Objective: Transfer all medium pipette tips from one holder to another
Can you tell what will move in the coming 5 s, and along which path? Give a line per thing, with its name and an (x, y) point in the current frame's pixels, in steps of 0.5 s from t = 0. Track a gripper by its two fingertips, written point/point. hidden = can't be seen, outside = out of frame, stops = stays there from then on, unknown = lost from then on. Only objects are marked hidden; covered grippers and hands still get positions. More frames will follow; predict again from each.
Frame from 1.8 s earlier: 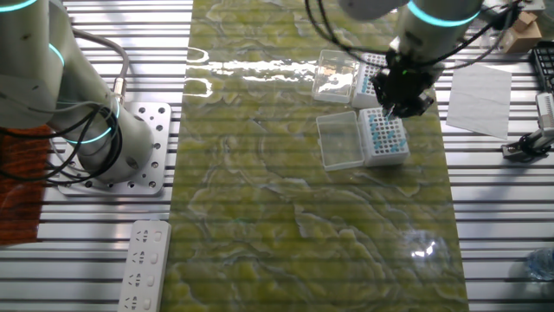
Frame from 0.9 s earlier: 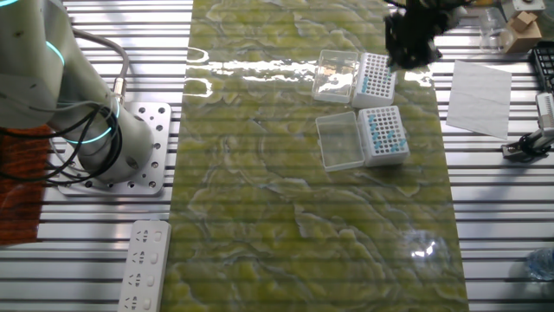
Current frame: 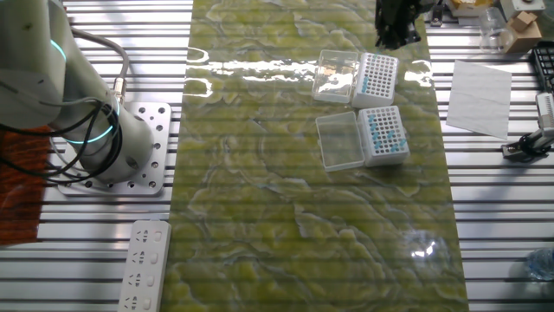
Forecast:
blue pipette tip: (377, 58) (374, 60) (372, 63) (370, 66) (369, 69) (367, 71) (367, 73) (366, 74) hidden hidden hidden
gripper: (379, 48)/(380, 51) (377, 51)/(378, 53) (375, 52)/(376, 55) (374, 55)/(375, 57) (373, 57)/(374, 59) (372, 58)/(373, 60) (369, 59)/(373, 65) (367, 70)/(378, 83) (366, 96)/(379, 108) (363, 110)/(378, 120) (365, 113)/(375, 120)

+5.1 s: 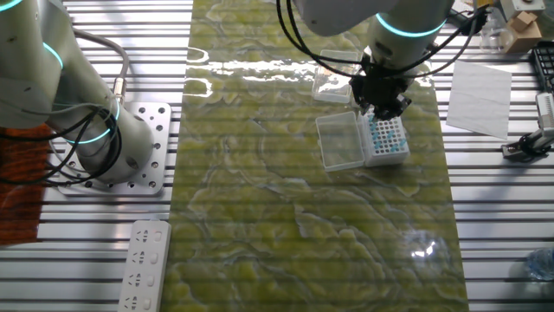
blue pipette tip: (371, 121) (370, 120) (372, 106) (372, 87) (372, 68) (371, 57) (371, 58) (371, 60) stops
gripper: (367, 114)/(374, 120) (367, 115)/(374, 120) (375, 101)/(377, 103) (375, 73)/(377, 74) (374, 54)/(376, 56) (376, 47)/(377, 49) (377, 49)/(378, 51) (377, 51)/(378, 53) stops

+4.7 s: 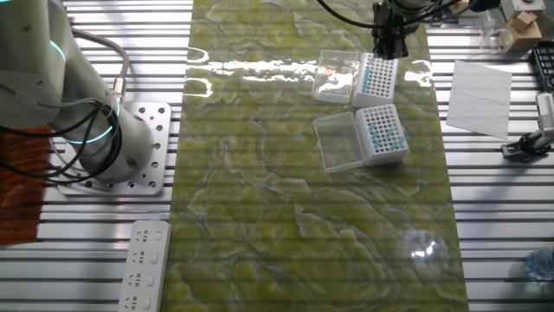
gripper: (376, 54)/(377, 56) (376, 56)/(377, 58) (374, 54)/(378, 62) (373, 63)/(383, 76) (374, 88)/(387, 99) (372, 109)/(387, 119) (370, 116)/(386, 126) (367, 120)/(383, 129) (364, 120)/(381, 129) (368, 124)/(376, 128) (372, 124)/(375, 125)

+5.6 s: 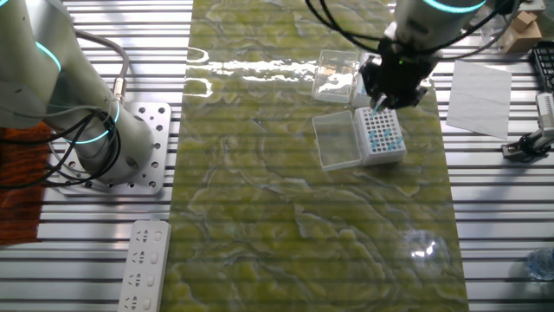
blue pipette tip: (374, 111) (380, 89) (380, 76) (380, 62) (380, 52) (377, 55) (375, 58) stops
gripper: (376, 108)/(378, 110) (383, 81)/(385, 83) (388, 57)/(389, 59) (385, 43)/(385, 46) (383, 43)/(383, 45) (381, 45)/(382, 48) (379, 50)/(380, 52) stops

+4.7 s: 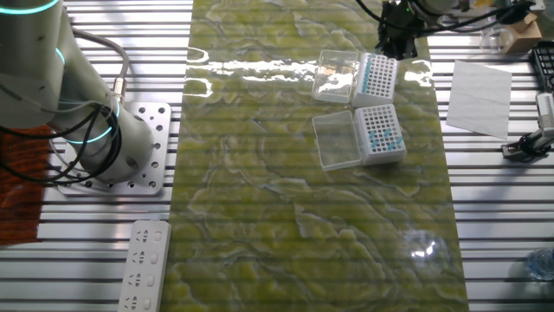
gripper: (378, 51)/(379, 53) (376, 49)/(377, 51) (377, 50)/(377, 52) (375, 50)/(377, 55) (370, 55)/(377, 67) (366, 84)/(379, 96) (374, 115)/(389, 127) (379, 119)/(394, 130) (378, 122)/(393, 133) (377, 126)/(392, 136) (380, 134)/(386, 137)

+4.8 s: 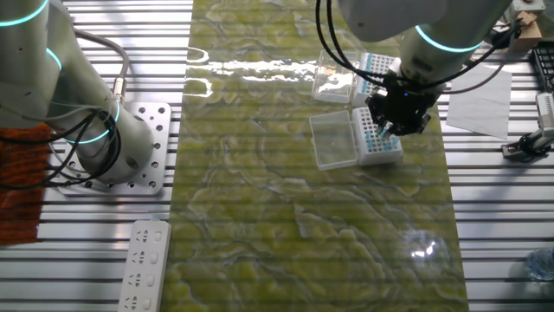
blue pipette tip: (383, 134) (381, 131) (386, 118) (394, 99) (400, 83) (395, 82) (391, 83) (388, 85) (385, 88) (383, 91) hidden
gripper: (378, 132)/(387, 137) (382, 131)/(384, 133) (386, 116)/(388, 118) (393, 91)/(396, 93) (403, 78)/(405, 79) (396, 79)/(398, 81) (393, 80)/(395, 81) (390, 81)/(392, 82) (390, 81)/(392, 83) (385, 83)/(392, 87) (371, 99)/(386, 108)

